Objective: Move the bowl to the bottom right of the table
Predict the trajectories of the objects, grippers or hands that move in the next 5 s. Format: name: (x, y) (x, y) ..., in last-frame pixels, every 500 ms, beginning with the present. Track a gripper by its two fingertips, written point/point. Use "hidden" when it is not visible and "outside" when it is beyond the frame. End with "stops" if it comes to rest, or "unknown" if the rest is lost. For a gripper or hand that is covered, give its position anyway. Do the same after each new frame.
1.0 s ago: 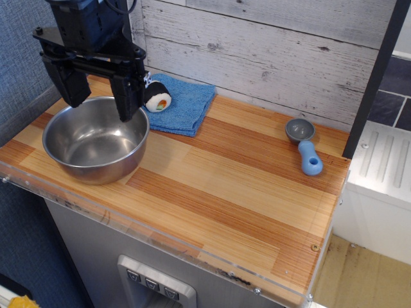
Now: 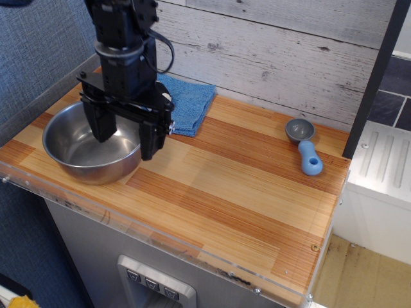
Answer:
stainless steel bowl: (96, 140) (96, 140) (96, 139) (97, 136) (101, 125) (116, 106) (170, 117) (205, 156) (238, 185) (240, 188) (242, 192)
black robot gripper: (105, 139)/(148, 158) (115, 147)/(150, 163) (128, 159)/(151, 173) (132, 160)/(142, 167) (136, 147)/(146, 154) (159, 133)/(169, 138) (209, 154)/(220, 160) (236, 195)/(247, 203) (262, 228)/(272, 236) (254, 227)/(275, 248) (245, 227)/(279, 259)

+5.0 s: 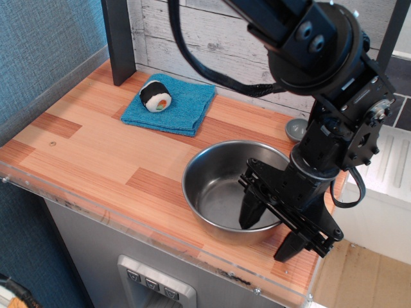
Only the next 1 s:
black robot gripper: (245, 227)/(279, 259) (242, 207)/(288, 245) (242, 180)/(294, 217)

